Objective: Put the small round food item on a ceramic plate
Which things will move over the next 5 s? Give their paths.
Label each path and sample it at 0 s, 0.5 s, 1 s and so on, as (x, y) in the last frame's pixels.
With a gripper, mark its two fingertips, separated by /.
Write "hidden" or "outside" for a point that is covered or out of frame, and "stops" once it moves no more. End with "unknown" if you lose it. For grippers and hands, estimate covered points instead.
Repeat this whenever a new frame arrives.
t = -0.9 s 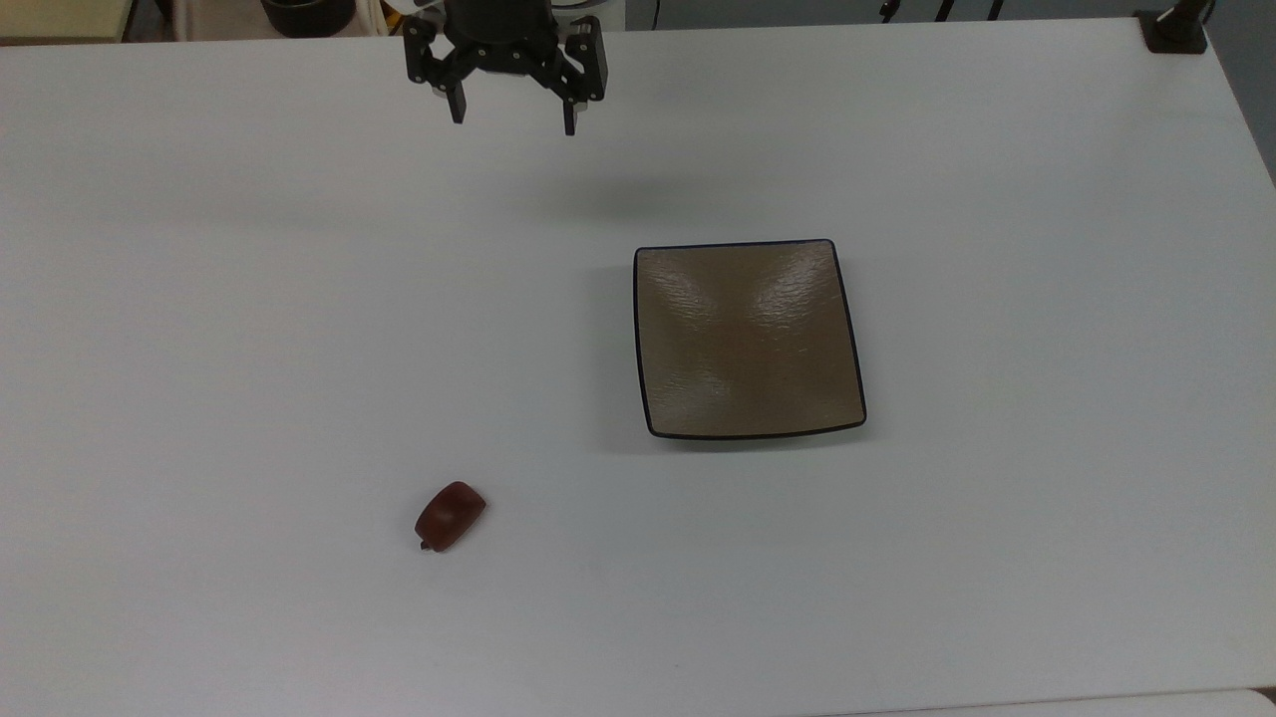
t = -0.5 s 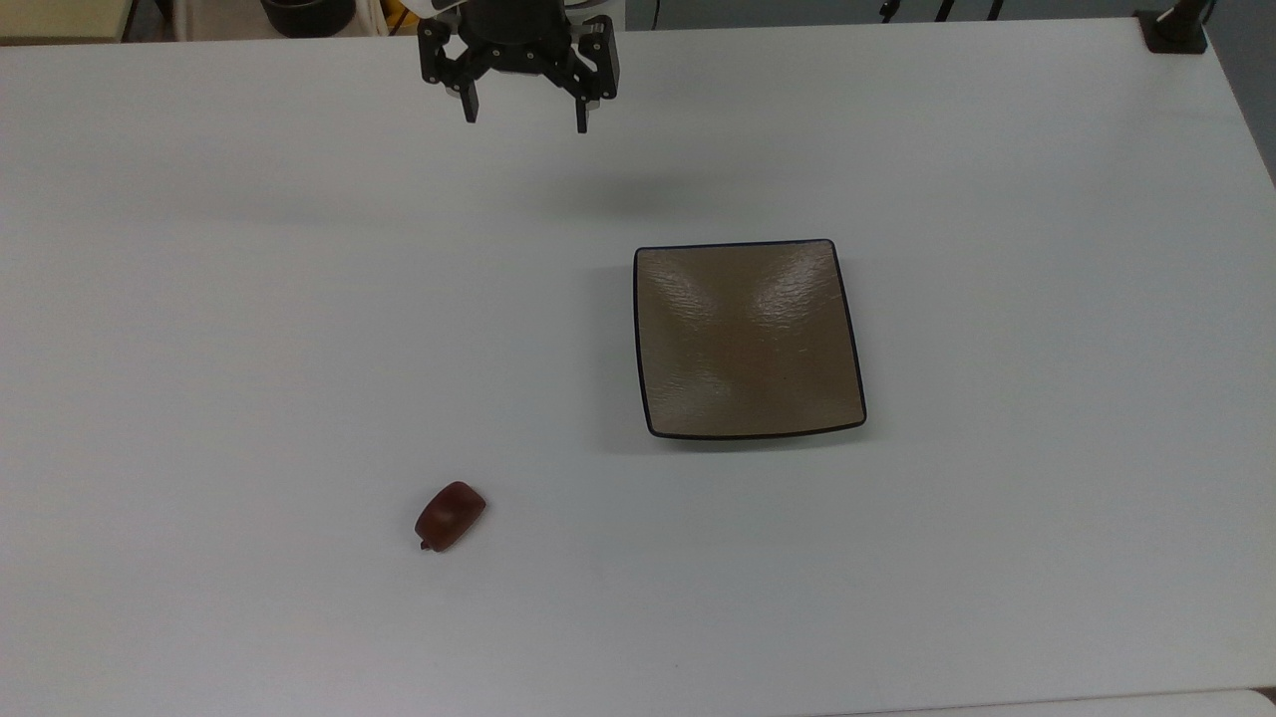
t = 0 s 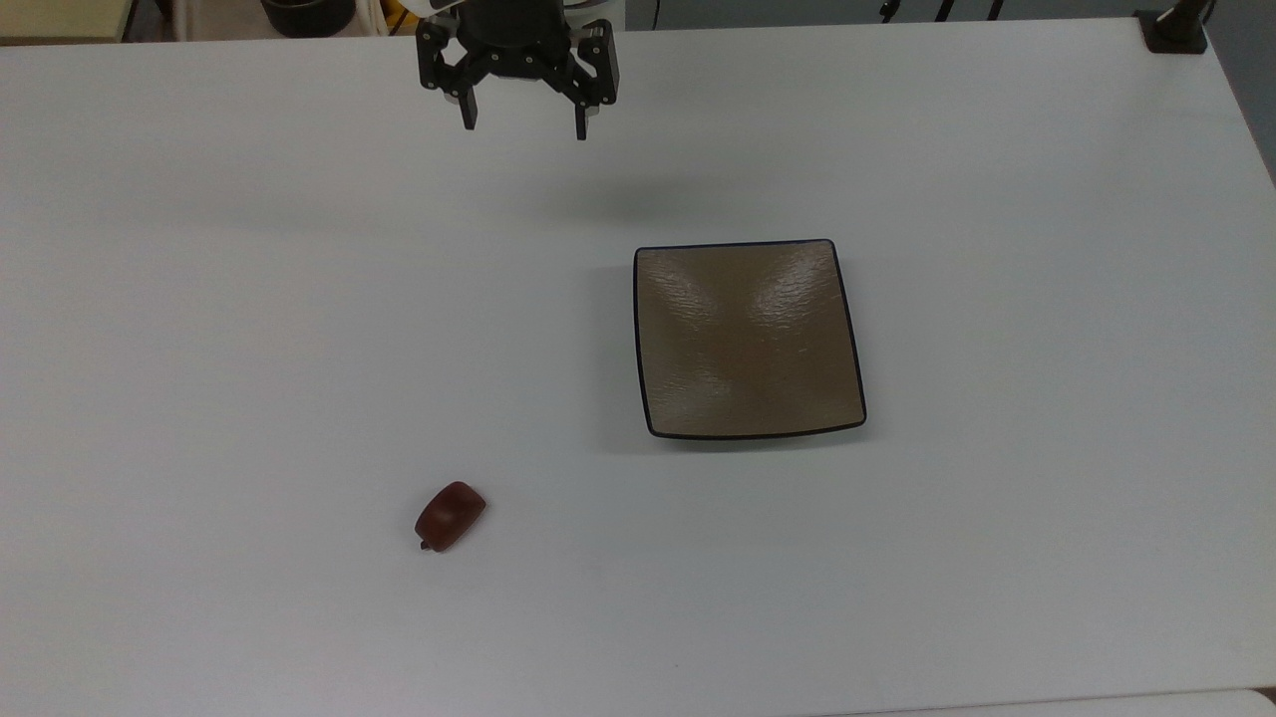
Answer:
small reddish-brown sausage: (451, 516) (451, 516) (451, 516) (451, 516) (451, 516) (442, 515) (435, 513) (504, 476) (620, 418) (726, 370) (750, 348)
gripper: (475, 123)/(577, 133) (471, 193)/(569, 215) (427, 303)/(514, 342) (401, 410)/(476, 462) (400, 462)/(470, 515) (413, 488)/(469, 528) (426, 508)/(445, 522) (494, 479)/(516, 491) (612, 416)/(636, 425) (723, 362)/(753, 369) (729, 335)/(807, 349)

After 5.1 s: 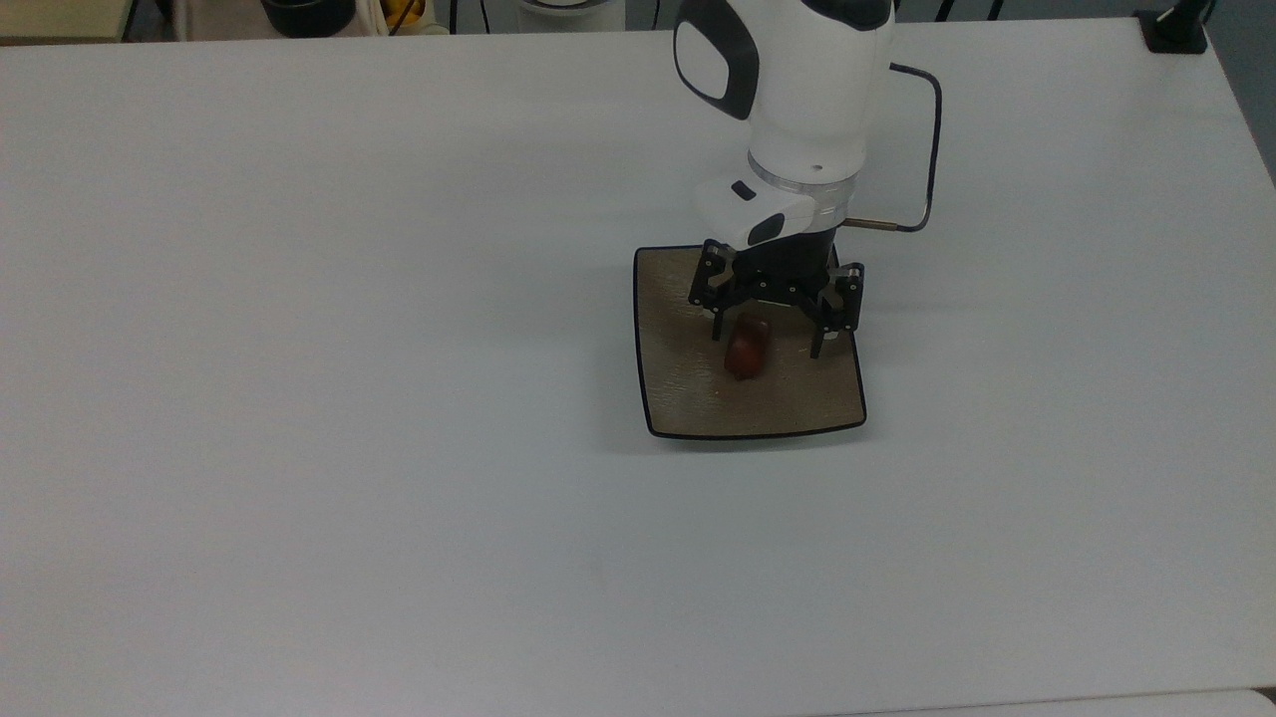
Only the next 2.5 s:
gripper: (723, 331)/(811, 348) (700, 290)/(791, 302) (603, 168)/(699, 164) (549, 107)/(650, 103) (510, 96)/(612, 90) (492, 80)/(595, 76)

